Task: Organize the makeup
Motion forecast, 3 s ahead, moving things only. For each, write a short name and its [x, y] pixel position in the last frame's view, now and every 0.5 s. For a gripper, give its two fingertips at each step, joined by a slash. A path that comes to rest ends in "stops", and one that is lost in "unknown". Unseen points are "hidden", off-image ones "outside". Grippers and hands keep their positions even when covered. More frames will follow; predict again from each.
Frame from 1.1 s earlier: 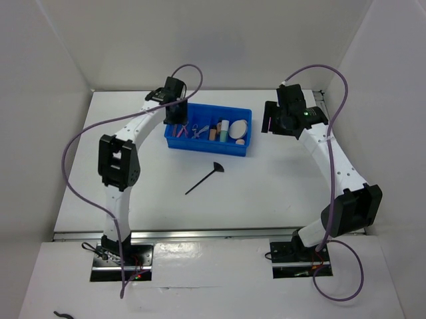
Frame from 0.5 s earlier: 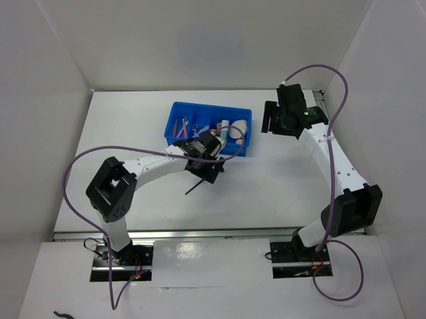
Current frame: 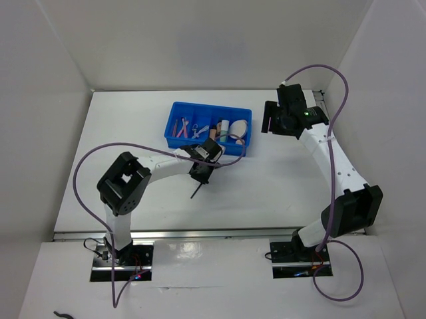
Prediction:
black fan makeup brush: [206, 180] [204, 161] [192, 107] [179, 120] [180, 123] stops
robot's left gripper: [202, 181]/[204, 182] [208, 174]/[208, 174] [191, 109]/[191, 109] [176, 121]/[176, 121] [178, 128]/[181, 128] [171, 116]/[187, 114] [160, 133]/[177, 131]
robot's right gripper: [264, 129]/[280, 131] [264, 130]/[280, 132] [264, 130]/[280, 132] [264, 131]/[280, 133] [264, 131]/[280, 133] [263, 131]/[281, 133] [272, 133]/[294, 140]

